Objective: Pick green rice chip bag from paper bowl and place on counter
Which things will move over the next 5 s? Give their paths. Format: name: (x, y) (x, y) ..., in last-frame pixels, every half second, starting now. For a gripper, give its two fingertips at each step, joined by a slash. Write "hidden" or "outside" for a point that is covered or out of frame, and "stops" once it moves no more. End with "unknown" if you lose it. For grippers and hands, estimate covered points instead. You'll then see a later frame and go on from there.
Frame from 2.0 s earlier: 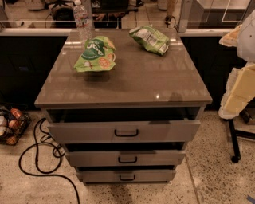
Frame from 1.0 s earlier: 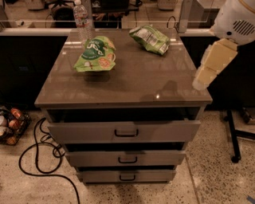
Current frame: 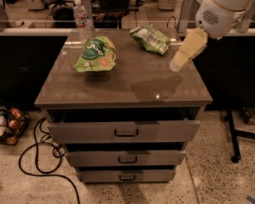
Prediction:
robot gripper with yellow fingers: (174, 68)/(217, 37) (166, 65)/(212, 37) (158, 61)/(208, 38) (133, 48)/(184, 34) (112, 38)/(165, 32) (101, 36)/(154, 35) (88, 39)/(141, 40) (87, 37)/(140, 39) (82, 33)/(133, 37) (79, 35)/(129, 39) (75, 39)/(124, 42)

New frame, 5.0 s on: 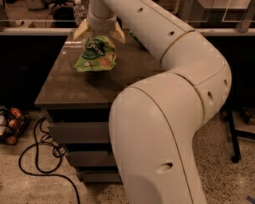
green rice chip bag: (97, 55) (97, 55) (97, 55) (97, 55) (98, 54) (96, 54) (96, 54) (96, 54) (98, 46) (104, 32) (112, 23)
robot gripper with yellow fingers: (75, 39)/(124, 42) (76, 44)/(121, 46) (78, 49)/(119, 50) (81, 52)/(115, 53) (88, 51)/(112, 53) (89, 52)/(109, 54) (89, 52)/(109, 54) (89, 52)/(109, 54) (90, 43)/(111, 45) (95, 28)/(117, 30) (103, 18)/(126, 20)

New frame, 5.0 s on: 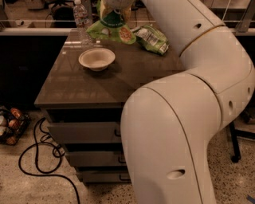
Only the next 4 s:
green rice chip bag: (112, 23) (123, 25) (135, 26) (143, 38) (151, 51) (154, 60) (154, 64) (153, 65) (152, 66)
robot gripper with yellow fingers: (103, 18)/(126, 20) (114, 20)/(136, 21) (124, 22)/(146, 22) (131, 35)/(152, 33) (138, 48)/(158, 44) (142, 56)/(160, 52) (142, 61)/(161, 56) (141, 62)/(160, 57) (140, 63)/(159, 58)

